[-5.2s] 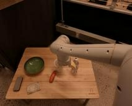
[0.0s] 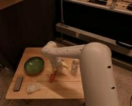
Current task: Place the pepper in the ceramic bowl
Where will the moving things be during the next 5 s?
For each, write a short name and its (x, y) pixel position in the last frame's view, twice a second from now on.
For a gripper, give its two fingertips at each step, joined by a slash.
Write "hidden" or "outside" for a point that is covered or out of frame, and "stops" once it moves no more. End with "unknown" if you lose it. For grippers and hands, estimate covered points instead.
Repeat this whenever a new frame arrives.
white paper cup: (59, 64) (61, 64) (62, 64) (63, 64) (64, 63) (63, 64) (62, 64) (62, 65) (61, 65) (60, 65) (60, 66)
robot's right gripper: (66, 69)/(53, 74) (67, 70)/(55, 74) (68, 71)/(56, 75) (67, 72)/(57, 75) (67, 72)/(54, 75) (64, 74)/(50, 76) (61, 73)/(47, 75) (59, 74)/(45, 76) (58, 75)/(45, 77) (56, 76)/(48, 77) (52, 76)/(51, 76)

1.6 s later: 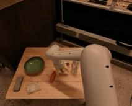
red pepper: (53, 77) (53, 77) (53, 77) (53, 77) (53, 77) (53, 76) (53, 76) (52, 76) (51, 75) (50, 73) (49, 72)
white paper cup: (64, 64) (64, 63) (63, 64) (62, 64) (62, 65) (61, 65) (60, 66) (60, 66) stops
robot's right gripper: (68, 71)/(56, 75) (66, 73)/(52, 75) (63, 73)/(49, 76) (60, 73)/(47, 75) (59, 74)/(45, 76) (58, 76)/(45, 78) (55, 76)/(49, 77) (52, 75)/(51, 75) (52, 74)/(51, 74) (52, 73)/(51, 73) (52, 70)/(49, 71)

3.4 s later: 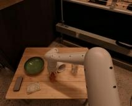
red pepper: (53, 76) (51, 75) (50, 73) (49, 72) (48, 70) (46, 69) (45, 67) (44, 66) (43, 65) (42, 63) (41, 63)
robot's right gripper: (52, 76)/(51, 76) (52, 74)/(51, 75) (52, 73)/(51, 73) (52, 71)/(50, 71) (52, 67)/(47, 68) (46, 64)/(44, 64) (43, 63)/(41, 63) (41, 61)/(39, 62) (41, 62)/(39, 62) stops

